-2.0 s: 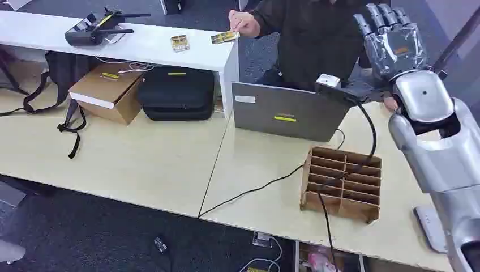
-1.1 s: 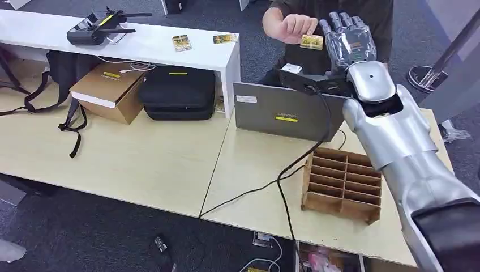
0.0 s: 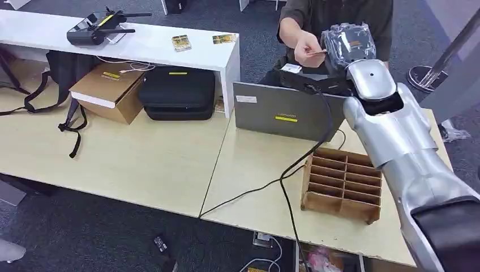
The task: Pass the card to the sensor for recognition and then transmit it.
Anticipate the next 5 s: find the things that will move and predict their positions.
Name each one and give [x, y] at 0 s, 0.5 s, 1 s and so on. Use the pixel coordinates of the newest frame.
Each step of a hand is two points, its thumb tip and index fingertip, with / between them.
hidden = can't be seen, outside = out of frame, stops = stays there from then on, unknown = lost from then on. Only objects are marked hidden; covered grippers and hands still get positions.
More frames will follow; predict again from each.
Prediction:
yellow printed card: [319, 53] [324, 48] [327, 50] [346, 72] [364, 94] [384, 117] [406, 138] [418, 145] [437, 160] [447, 186] [439, 202]
robot hand: [328, 65]/[324, 38] [330, 58]/[327, 41] [332, 57]/[329, 40] [350, 77]/[353, 64] [369, 97]/[376, 88] [388, 118]/[400, 112] [411, 140]/[422, 134] [423, 147]/[434, 141] [443, 162]/[453, 156] [454, 188]/[464, 181] [444, 205]/[455, 198]
human hand on the left: [314, 52]/[323, 53] [319, 54]/[324, 47] [301, 62]/[305, 59] [286, 71]/[287, 70] [271, 80]/[269, 82] [259, 87]/[255, 92] stops

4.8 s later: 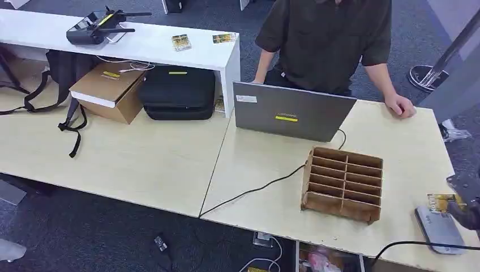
yellow printed card: [445, 203] [430, 201] [414, 200] [423, 180] [477, 125] [460, 103] [392, 75] [347, 59] [301, 27] [236, 35] [221, 37]
light grey card reader: [439, 229] [434, 227] [429, 225] [418, 222] [421, 224] [421, 224] hidden hidden hidden [421, 224] [421, 224]
robot hand: [451, 205]/[461, 198] [435, 204]/[445, 197] [419, 202]/[430, 195] [409, 198]/[420, 192] outside outside outside [347, 66]/[355, 50] [347, 77]/[362, 34] [354, 85]/[367, 44] [381, 97]/[396, 56]
human hand on the left: [260, 87]/[256, 92] [260, 88]/[256, 92] [260, 88]/[256, 92] [302, 79]/[298, 85] [360, 59]/[355, 67] [382, 61]/[375, 71] [355, 61]/[352, 69] [338, 61]/[336, 67] [297, 26]/[299, 18] [241, 26]/[235, 26] [258, 23]/[252, 25]

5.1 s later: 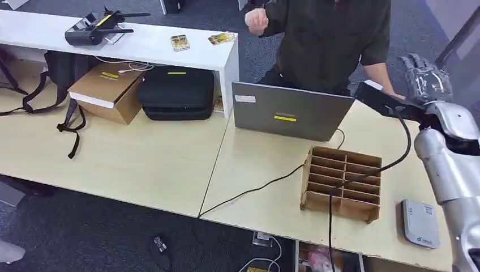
robot hand: [387, 100]/[403, 59] [405, 113]/[417, 76] [402, 127]/[416, 88] [413, 137]/[430, 94] [442, 149]/[465, 109] [452, 178]/[474, 137] [452, 199]/[474, 156] [450, 217]/[469, 172] [436, 226]/[453, 183] [427, 233]/[442, 191] [414, 232]/[430, 190]
human hand on the left: [265, 22]/[259, 25] [263, 83]/[256, 88] [262, 87]/[256, 91] stops

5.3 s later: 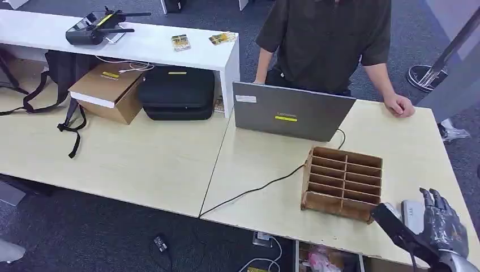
robot hand: [407, 231]/[422, 189] [399, 228]/[414, 188] [391, 225]/[406, 186] [387, 224]/[402, 184] [386, 224]/[401, 182] [385, 225]/[401, 180] [379, 226]/[395, 181] [371, 222]/[385, 179] [362, 217]/[376, 177] [358, 215]/[372, 177] [358, 214]/[371, 179]

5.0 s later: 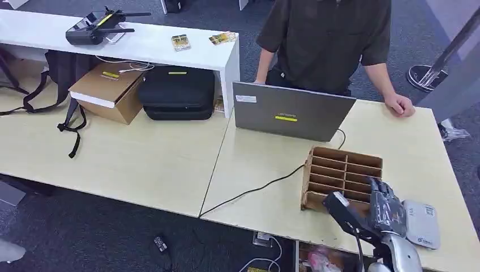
yellow printed card: hidden [361, 201] [377, 187] [393, 172] [403, 152] [386, 110] [350, 81] [309, 55] [299, 43] [224, 31] [218, 38]
robot hand: [358, 214]/[371, 179] [359, 203]/[366, 192] [377, 187]/[383, 176] [394, 172]/[401, 160] [405, 151]/[412, 138] [389, 107]/[395, 94] [351, 80]/[357, 65] [308, 58]/[313, 40] [302, 67]/[310, 23] [300, 75]/[311, 19] [295, 91]/[309, 35]
human hand on the left: [263, 88]/[257, 92] [263, 88]/[257, 92] [281, 76]/[277, 81] [299, 64]/[296, 70] [320, 56]/[317, 64] [349, 63]/[343, 74] [331, 59]/[328, 71] [301, 53]/[301, 65] [289, 41]/[295, 35] [227, 17]/[221, 19] [234, 18]/[227, 17]

